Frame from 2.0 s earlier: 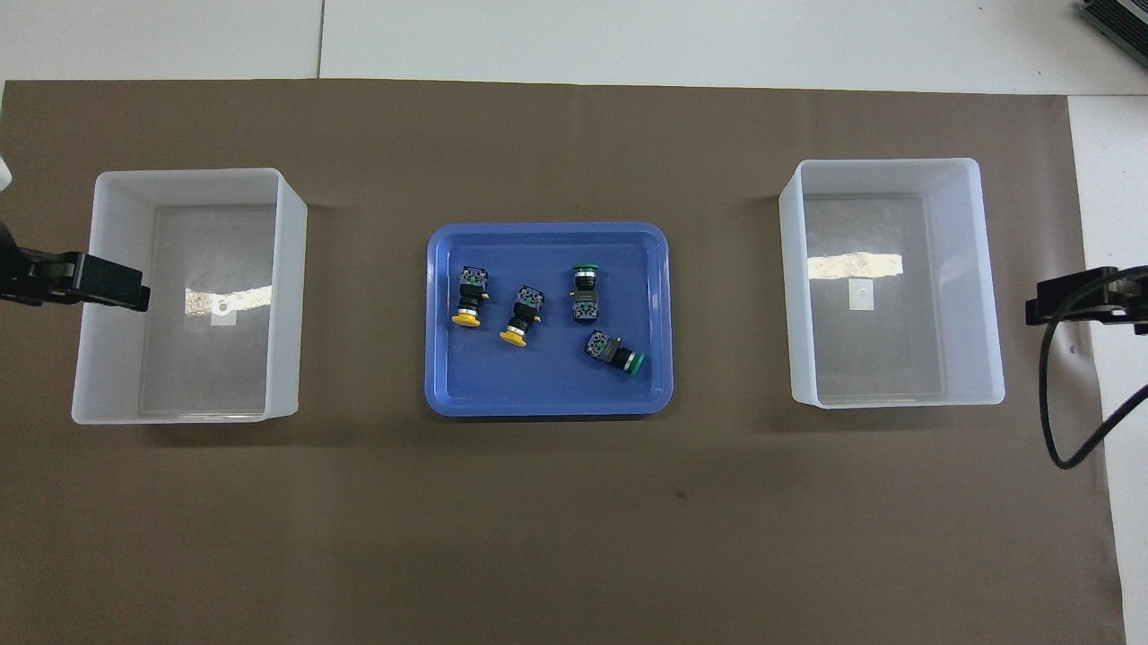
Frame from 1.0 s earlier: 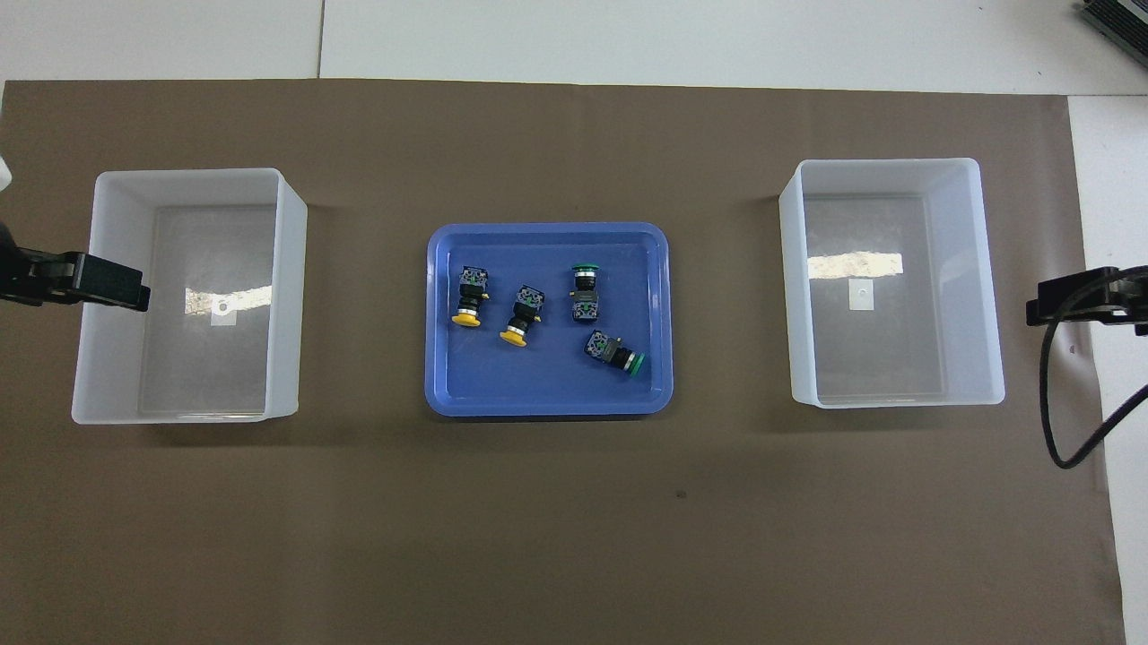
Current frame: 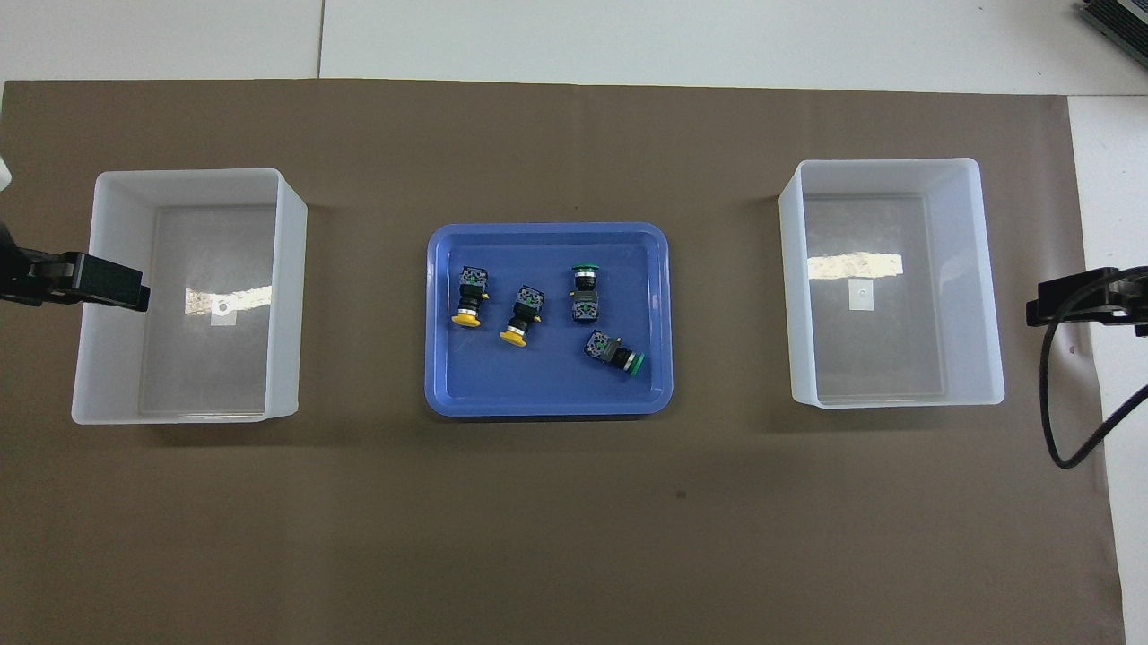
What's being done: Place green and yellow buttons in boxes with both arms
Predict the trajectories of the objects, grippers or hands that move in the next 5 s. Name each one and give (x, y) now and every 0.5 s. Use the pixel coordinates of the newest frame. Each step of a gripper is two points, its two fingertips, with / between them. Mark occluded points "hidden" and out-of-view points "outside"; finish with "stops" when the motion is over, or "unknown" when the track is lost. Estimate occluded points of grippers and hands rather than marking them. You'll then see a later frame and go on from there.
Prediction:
green push button: (585, 292) (585, 292) (585, 292) (585, 292) (585, 292) (585, 292) (586, 289) (629, 260) (791, 261) (879, 295) (882, 306)
robot's left gripper: (136, 298)/(36, 294) (136, 298)/(36, 294) (136, 298)/(36, 294) (136, 298)/(36, 294) (136, 298)/(36, 294) (136, 298)/(36, 294) (187, 282)/(88, 278) (347, 287)/(261, 280) (437, 289)/(365, 285) (475, 288)/(408, 286) (496, 281)/(438, 281)
robot's right gripper: (1138, 323)/(1036, 314) (1099, 316)/(997, 305) (893, 267)/(809, 252) (705, 271)/(640, 251) (626, 277)/(566, 258) (622, 273)/(562, 260) (609, 277)/(574, 270) (630, 241)/(604, 234) (810, 228)/(779, 224) (901, 279)/(874, 279) (888, 296)/(861, 296)

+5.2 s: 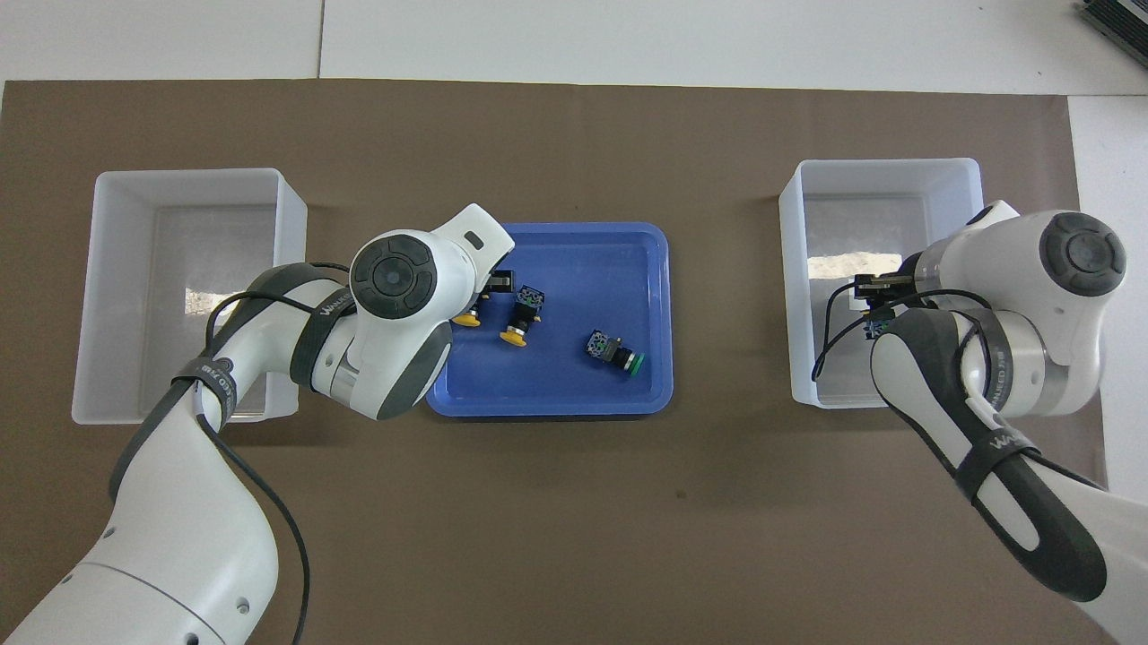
green push button: (615, 353) (615, 353) (615, 353) (615, 353) (615, 353) (615, 353) (615, 351) (626, 335) (727, 284) (868, 277) (905, 292)
yellow push button: (470, 297) (472, 299) (438, 287) (320, 259) (196, 242) (161, 266) (178, 285) (188, 290) (188, 290) hidden (188, 290)
robot's left gripper: (494, 279)/(442, 279) (490, 290)/(462, 290) (451, 274)/(419, 276) (336, 243)/(302, 251) (215, 228)/(180, 235) (175, 252)/(142, 258) (193, 274)/(162, 279) (204, 264)/(147, 274) (248, 253)/(184, 255) (381, 271)/(320, 267) (507, 302)/(451, 297)
robot's right gripper: (888, 289)/(862, 289) (880, 271)/(852, 271) (925, 246)/(854, 248) (812, 251)/(742, 256) (682, 281)/(620, 303) (633, 321)/(578, 350) (626, 336)/(592, 356) (621, 329)/(595, 343) (732, 273)/(698, 281) (904, 269)/(871, 274) (913, 294)/(882, 297)

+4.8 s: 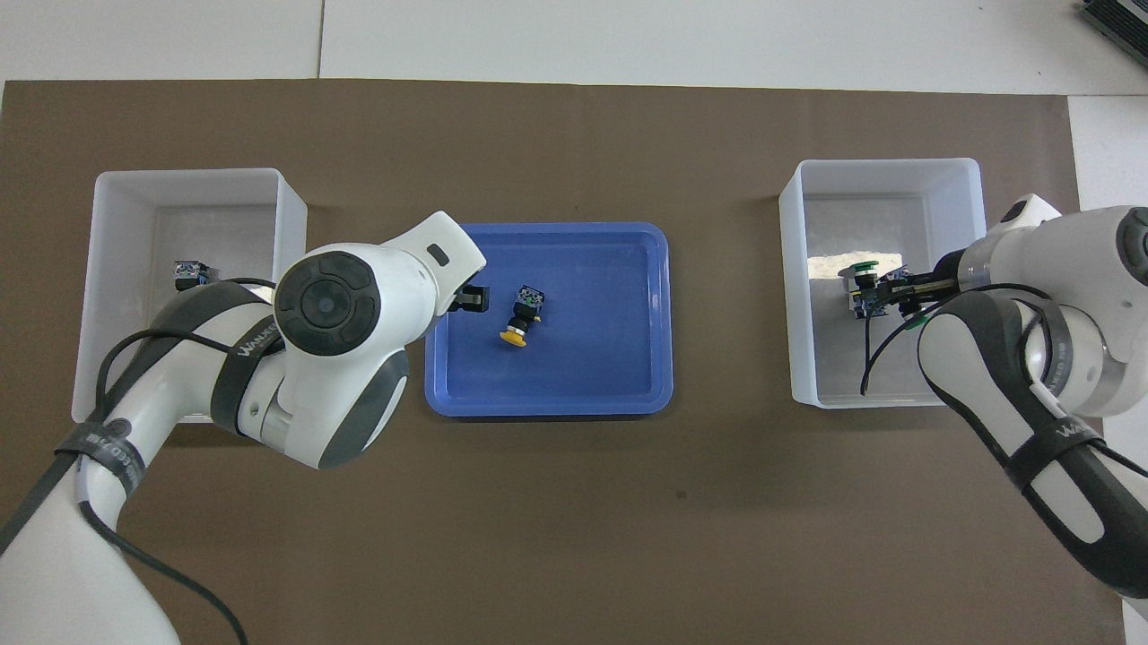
yellow push button: (522, 315) hidden hidden hidden (362, 258) (198, 230) (160, 247) (199, 268) (222, 281) stops
robot's left gripper: (466, 291)/(407, 287) (547, 308)/(495, 305) (544, 310)/(513, 308) (514, 288)/(485, 288) (384, 245)/(351, 252) (221, 217)/(188, 227) (175, 232)/(142, 241) (229, 264)/(200, 271) (245, 265)/(181, 273) (214, 265)/(137, 266) (217, 258)/(125, 249)
robot's right gripper: (913, 290)/(882, 294) (912, 293)/(874, 297) (937, 255)/(871, 260) (1021, 230)/(937, 226) (1125, 271)/(1024, 257) outside/(1120, 303) outside/(1099, 304) outside/(1080, 310) outside/(1057, 314) outside/(1056, 316) (1146, 334)/(1044, 317)

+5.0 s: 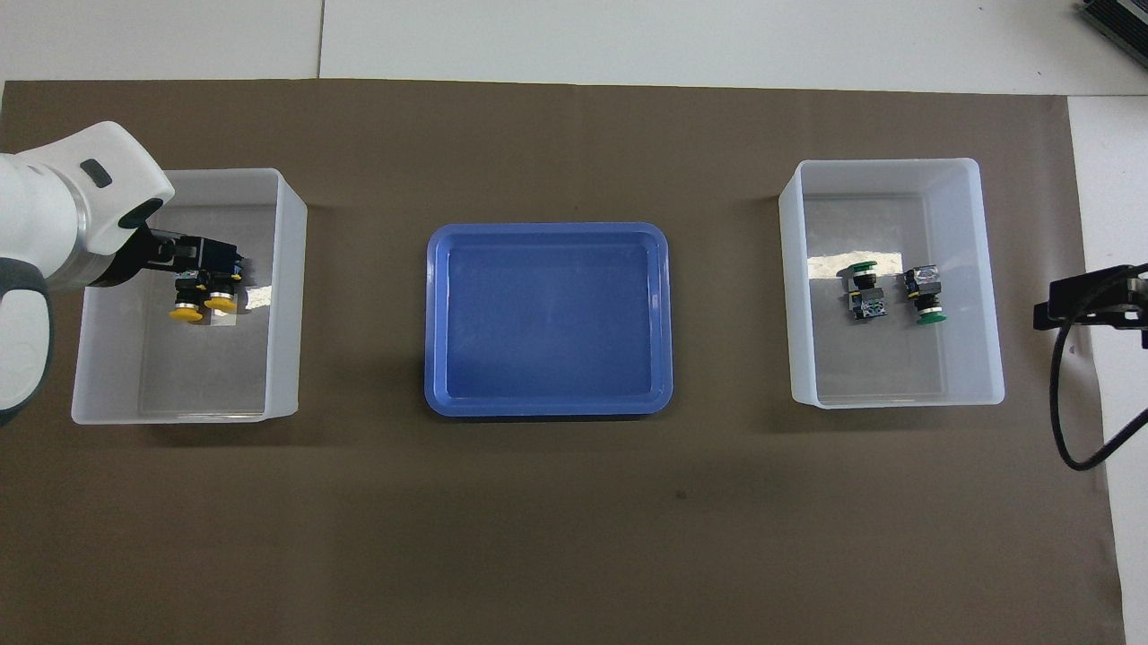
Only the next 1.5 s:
robot's left gripper: (216, 258)/(123, 248) (161, 261)/(55, 255) (165, 285)/(62, 279) (149, 295)/(50, 295)

